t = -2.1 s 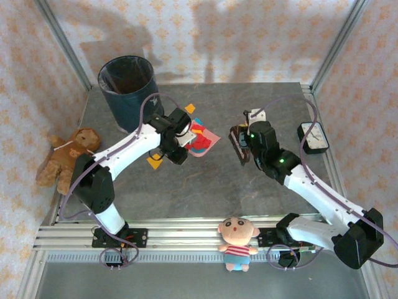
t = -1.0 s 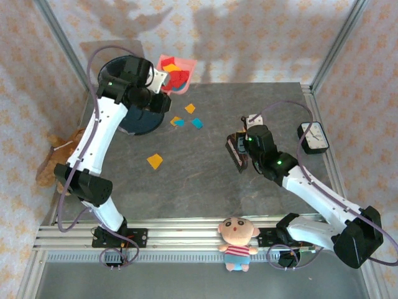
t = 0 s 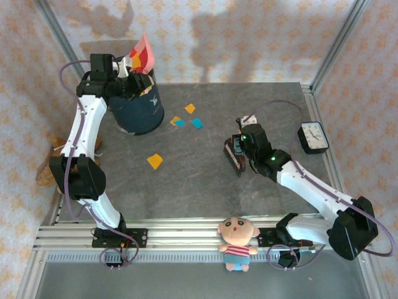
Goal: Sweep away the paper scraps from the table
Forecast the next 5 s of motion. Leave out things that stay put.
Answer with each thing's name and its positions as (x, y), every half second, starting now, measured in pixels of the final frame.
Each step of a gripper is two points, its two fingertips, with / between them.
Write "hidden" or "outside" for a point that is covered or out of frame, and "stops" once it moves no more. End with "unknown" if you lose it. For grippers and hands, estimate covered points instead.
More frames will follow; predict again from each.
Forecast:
pink dustpan: (142, 59) (139, 56) (137, 52) (135, 53) (132, 54) (128, 55) (127, 55) (125, 56) (121, 79) (117, 91) (121, 98)
brown hand brush: (236, 154) (236, 155) (236, 156) (236, 156) (236, 156) (236, 156) (233, 154) (219, 147) (188, 153) (165, 156) (167, 157)
pile of mostly red paper scraps: (139, 60) (133, 59) (131, 56) hidden hidden hidden hidden hidden hidden hidden hidden
robot's left gripper: (150, 85)/(152, 83) (151, 80)/(152, 77) (151, 71)/(151, 68) (150, 67)/(149, 64) (149, 70)/(148, 67) (145, 66)/(142, 63) (145, 68)/(143, 64) (140, 75)/(141, 72) (128, 111)/(131, 110) (122, 124)/(125, 123) (124, 129)/(128, 129)
robot's right gripper: (237, 136)/(241, 135) (237, 137)/(241, 136) (237, 137)/(241, 136) (237, 137)/(241, 136) (237, 137)/(241, 136) (237, 137)/(241, 136) (237, 137)/(241, 136) (229, 127)/(234, 127) (195, 130)/(198, 130) (171, 132)/(174, 132) (176, 132)/(179, 132)

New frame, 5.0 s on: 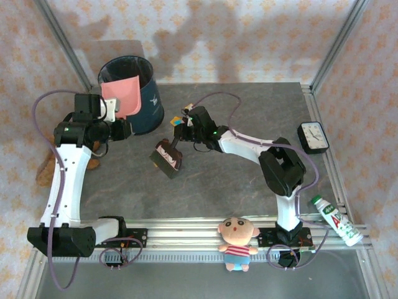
pink dustpan: (121, 98) (135, 104) (139, 105) (139, 105) (140, 106) (140, 108) (144, 111) (151, 117) (159, 123) (172, 136) (185, 157)
brown hand brush: (167, 157) (196, 146) (210, 139) (201, 125) (184, 109) (182, 107) (190, 112) (202, 119) (214, 125) (220, 123) (232, 124)
large orange paper scrap: (159, 161) (190, 148) (207, 143) hidden (210, 142) (210, 142) (210, 143) (212, 146) (213, 148) stops
small orange paper scrap: (190, 108) (190, 108) (190, 108) (190, 108) hidden (190, 109) (195, 109) (203, 111) (212, 112) (215, 112) (215, 112)
small orange paper scrap: (175, 121) (175, 121) (175, 121) (175, 121) (175, 121) (176, 121) (182, 125) (194, 132) (207, 139) (212, 143) (212, 143)
small blue paper scrap: (179, 123) (179, 123) (179, 123) (179, 123) hidden (180, 123) (185, 126) (198, 134) (210, 141) (215, 146) (215, 146)
large blue paper scrap: hidden hidden (197, 123) (197, 123) (197, 123) (197, 123) (197, 123) hidden hidden hidden (220, 126)
robot's left gripper: (125, 130)/(129, 129) (137, 135)/(141, 135) (139, 135)/(143, 135) (138, 135)/(142, 135) (138, 135)/(142, 135) (138, 136)/(142, 136) (140, 139)/(143, 139) (145, 145)/(149, 145) (151, 148)/(155, 149) (158, 161)/(162, 162) (167, 176)/(170, 178)
robot's right gripper: (176, 131)/(179, 132) (208, 122)/(212, 122) (220, 120)/(224, 120) (215, 104)/(219, 105) (201, 95)/(203, 97) (200, 94)/(203, 97) (207, 99)/(209, 102) (229, 109)/(231, 112) (238, 114)/(241, 117) (231, 107)/(234, 108) (237, 104)/(241, 104)

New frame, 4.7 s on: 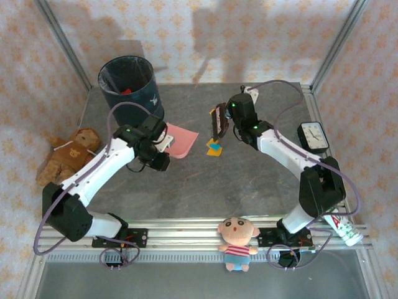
pink dustpan: (178, 141) (189, 165) (196, 167) (198, 166) (200, 163) (203, 160) (200, 159) (196, 158) (191, 158) stops
brown hand brush: (221, 121) (237, 126) (234, 132) (227, 135) (225, 139) (223, 144) (224, 135) (227, 121) (229, 108) (224, 104) (218, 117)
large orange paper scrap: (215, 151) (215, 151) (215, 151) (215, 151) (211, 154) (207, 157) (203, 157) (199, 156) (195, 155) stops
small orange paper scrap: (215, 112) (215, 112) (215, 112) (215, 112) (215, 112) (215, 112) (215, 112) (215, 112) (215, 112) (215, 113) (208, 121)
small orange paper scrap: (212, 143) (212, 143) (212, 143) (212, 143) (209, 146) (205, 150) (201, 150) (197, 149) (193, 148) stops
small blue paper scrap: (215, 146) (215, 146) (215, 146) (215, 146) (211, 150) (207, 154) (203, 154) (199, 153) (195, 152) stops
robot's left gripper: (161, 165)/(165, 166) (168, 181)/(170, 183) (174, 180)/(177, 182) (176, 177)/(179, 179) (180, 173)/(182, 175) (181, 172)/(184, 174) (173, 171)/(176, 173) stops
robot's right gripper: (232, 102)/(236, 104) (238, 107)/(242, 107) (232, 115)/(236, 114) (224, 119)/(228, 118) (215, 124)/(219, 122) (216, 129)/(220, 128) (233, 116)/(238, 116) (241, 99)/(245, 99) (227, 88)/(231, 86) (218, 91)/(222, 89) (211, 104)/(215, 102)

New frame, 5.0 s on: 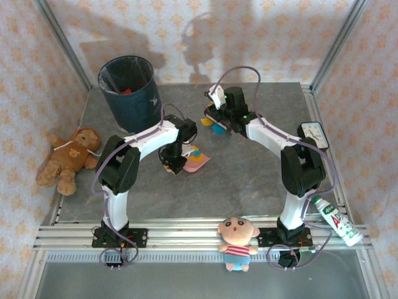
pink dustpan: (193, 159) (193, 159) (195, 158) (196, 160) (197, 162) (198, 164) (198, 164) (198, 163) (199, 159) (199, 146) (194, 122)
brown hand brush: (218, 118) (211, 133) (206, 143) (207, 142) (208, 140) (209, 138) (209, 144) (210, 146) (218, 140) (232, 136) (241, 141)
large orange paper scrap: (196, 156) (196, 156) (194, 158) (195, 160) (197, 162) (198, 164) (198, 165) (198, 165) (198, 161) (199, 148) (194, 125)
small orange paper scrap: (207, 121) (199, 138) (195, 148) (196, 149) (197, 150) (198, 151) (199, 152) (199, 153) (199, 149) (198, 137) (196, 126)
small orange paper scrap: (194, 149) (194, 149) (192, 152) (194, 154) (195, 156) (197, 158) (197, 158) (197, 158) (197, 155) (196, 143) (190, 122)
small blue paper scrap: (196, 153) (196, 153) (195, 156) (196, 158) (198, 160) (200, 162) (199, 163) (199, 163) (200, 159) (200, 146) (193, 125)
large blue paper scrap: (218, 129) (210, 145) (205, 154) (206, 157) (207, 160) (208, 163) (208, 162) (209, 161) (210, 156) (210, 141) (202, 114)
robot's left gripper: (171, 171)/(174, 173) (171, 171)/(174, 173) (173, 171)/(176, 173) (174, 172)/(177, 174) (175, 173)/(178, 175) (176, 177)/(179, 179) (176, 175)/(178, 177) (176, 175)/(179, 177) (178, 172)/(180, 174) (179, 163)/(181, 165) (178, 145)/(181, 146)
robot's right gripper: (211, 106)/(214, 103) (205, 119)/(208, 117) (202, 126)/(206, 123) (208, 124)/(212, 122) (213, 121)/(217, 119) (204, 121)/(208, 119) (205, 128)/(209, 125) (207, 128)/(210, 126) (214, 122)/(218, 120) (239, 115)/(244, 114) (243, 124)/(248, 124)

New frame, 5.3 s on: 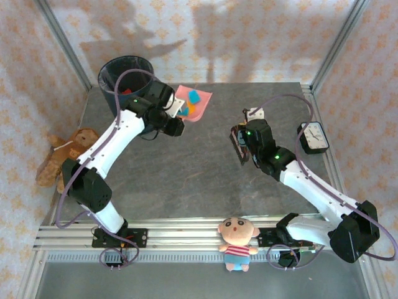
pink dustpan: (190, 105) (170, 69) (152, 63) (143, 59) (141, 57) (137, 56) (134, 55) (130, 57) (128, 56) (131, 56) (130, 59)
brown hand brush: (241, 143) (240, 145) (240, 147) (239, 149) stops
large orange paper scrap: (188, 109) (170, 73) (151, 67) (142, 63) (138, 64) hidden hidden hidden hidden hidden hidden
small orange paper scrap: (183, 108) (165, 75) (146, 72) (138, 67) (136, 67) hidden hidden hidden hidden hidden hidden
small blue paper scrap: (184, 111) (167, 77) (150, 73) (143, 69) hidden hidden hidden hidden hidden hidden hidden
large blue paper scrap: (193, 97) (170, 60) (147, 58) (137, 59) (134, 63) (132, 62) hidden hidden hidden hidden hidden
robot's left gripper: (177, 130)/(180, 131) (165, 99)/(168, 100) (154, 92)/(157, 91) (151, 86)/(154, 84) (152, 83)/(153, 80) (150, 77)/(150, 74) (150, 74)/(149, 71) (147, 72)/(145, 69) (145, 69)/(143, 65) (148, 74)/(146, 71) (144, 84)/(145, 81)

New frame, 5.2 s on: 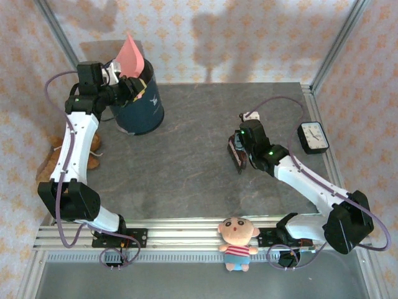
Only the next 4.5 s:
pink dustpan: (129, 60) (147, 77) (164, 95) (181, 114) (198, 133) (200, 139) (201, 145) stops
robot's left gripper: (143, 89)/(145, 86) (148, 107)/(151, 107) (157, 116)/(160, 117) (175, 135)/(178, 137) (180, 150)/(183, 151) (184, 158)/(186, 160) (184, 161)/(187, 162) (184, 160)/(187, 163) (182, 161)/(188, 165) (177, 154)/(183, 159)
robot's right gripper: (240, 132)/(244, 131) (241, 131)/(246, 130) (246, 129)/(251, 129) (249, 129)/(254, 129) (250, 129)/(254, 129) (250, 129)/(255, 129) (250, 129)/(255, 129) (250, 129)/(255, 129) (250, 129)/(255, 130) (245, 127)/(249, 127)

